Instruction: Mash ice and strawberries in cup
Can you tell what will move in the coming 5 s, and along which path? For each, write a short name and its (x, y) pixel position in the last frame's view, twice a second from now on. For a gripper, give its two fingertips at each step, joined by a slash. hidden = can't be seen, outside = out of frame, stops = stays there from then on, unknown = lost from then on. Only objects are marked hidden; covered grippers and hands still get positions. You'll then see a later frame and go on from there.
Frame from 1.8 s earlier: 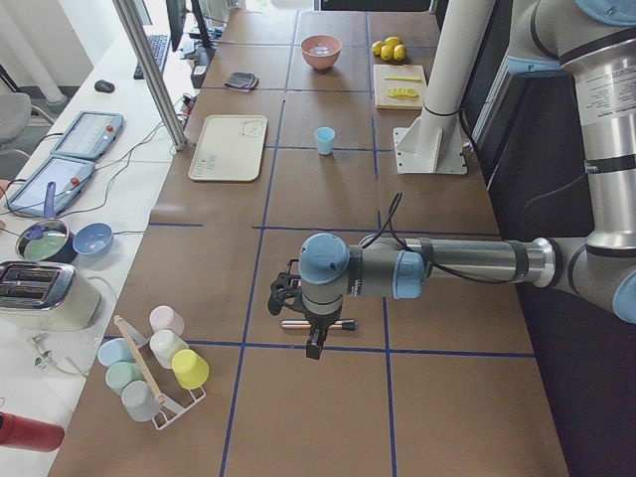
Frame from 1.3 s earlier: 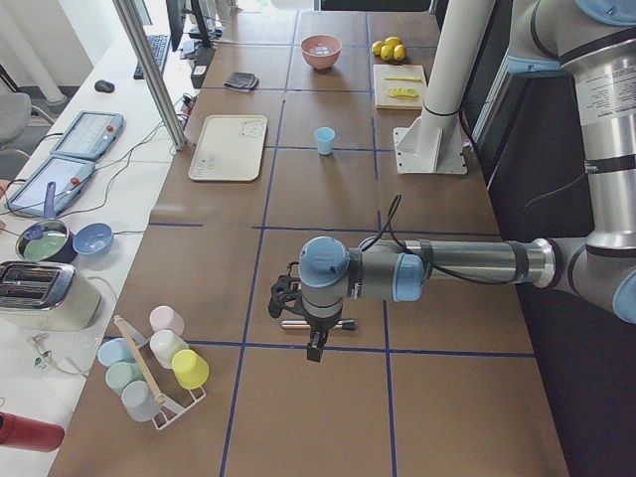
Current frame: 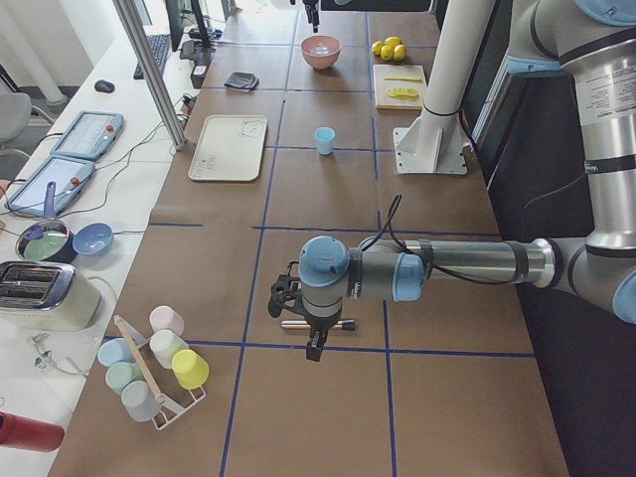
robot's right gripper: (317, 33)/(312, 24) (315, 39)/(310, 30) (312, 46)/(308, 38) (317, 51)/(313, 44) (319, 53)/(316, 46) (319, 54)/(317, 48) (320, 54)/(318, 49) (320, 54)/(319, 51) (313, 45)/(312, 43) (296, 41)/(296, 38) (302, 80)/(302, 76)

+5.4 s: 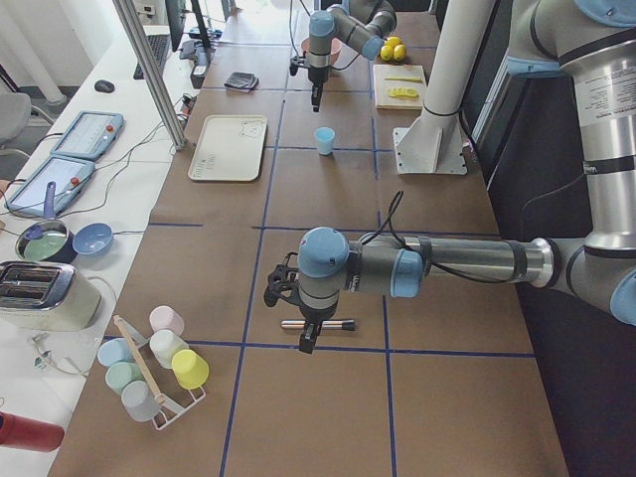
robot's right gripper: (315, 110)/(316, 106) (325, 128)/(326, 124) (326, 132)/(328, 124) (315, 123)/(319, 110) (304, 81)/(305, 70) (313, 45)/(311, 35) (322, 42)/(319, 32) (325, 49)/(322, 40) (328, 53)/(326, 45) (329, 53)/(327, 47) (329, 53)/(328, 50)

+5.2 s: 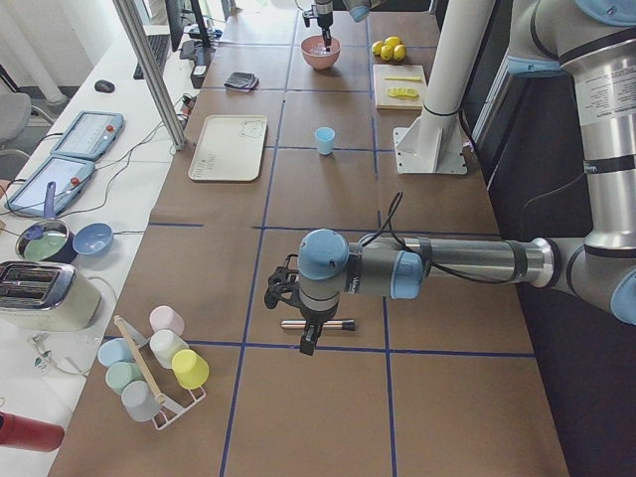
robot's right gripper: (329, 53)/(328, 50) (324, 45)/(323, 42) (310, 58)/(310, 56) (312, 99)/(312, 96) (323, 128)/(324, 125) (328, 133)/(329, 128) (327, 134)/(329, 123) (310, 114)/(313, 102) (306, 73)/(305, 61) (319, 49)/(314, 38) (325, 45)/(319, 34)

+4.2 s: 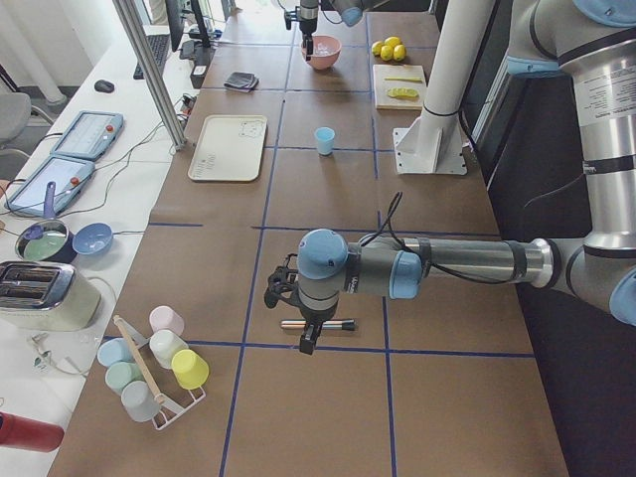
robot's right gripper: (309, 61)/(306, 49) (323, 45)/(318, 35) (325, 46)/(319, 35) (325, 48)/(320, 39) (325, 50)/(321, 42) (325, 50)/(322, 46) (322, 46)/(320, 42) (310, 41)/(309, 38) (302, 73)/(303, 70) (316, 104)/(317, 100) (322, 126)/(323, 122)

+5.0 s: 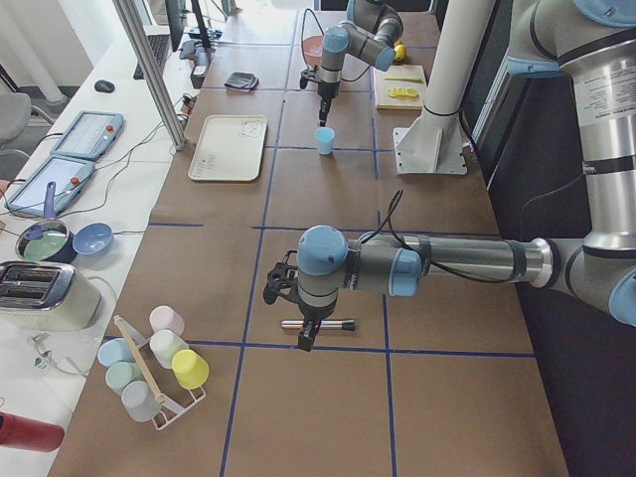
robot's left gripper: (308, 343)/(321, 309) (308, 344)/(321, 310) (308, 343)/(321, 309) (309, 342)/(321, 308) (296, 329)/(310, 298) (273, 312)/(291, 282) (265, 294)/(282, 265) (266, 267)/(280, 240) (289, 245)/(297, 221) (309, 251)/(314, 228) (312, 269)/(318, 247)
robot's right gripper: (322, 126)/(324, 122) (327, 132)/(328, 128) (325, 133)/(328, 121) (301, 112)/(305, 99) (280, 70)/(280, 58) (282, 27)/(278, 17) (310, 6)/outside outside stops

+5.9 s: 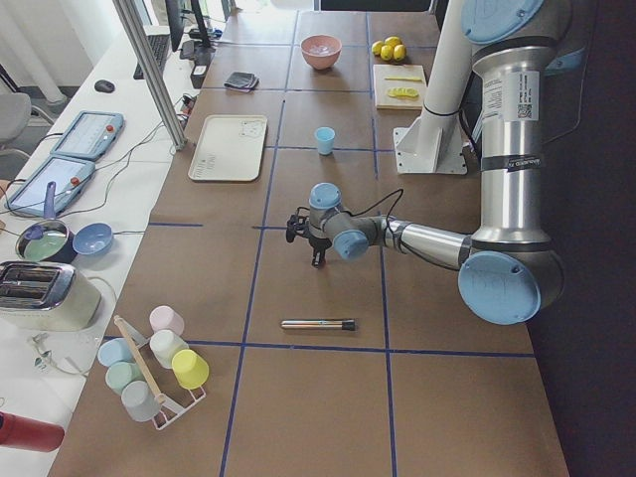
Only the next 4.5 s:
red strawberry: (320, 260) (314, 222) (307, 184) (308, 155) (316, 136) (322, 122) (324, 125) hidden hidden hidden
robot's left gripper: (318, 267)/(320, 258) (317, 253)/(319, 245) (308, 203)/(310, 196) (308, 147)/(309, 140) (318, 126)/(317, 120) (322, 126)/(322, 120) (324, 128)/(323, 114) (314, 139)/(318, 124) (273, 186)/(283, 167) (265, 260)/(279, 234)

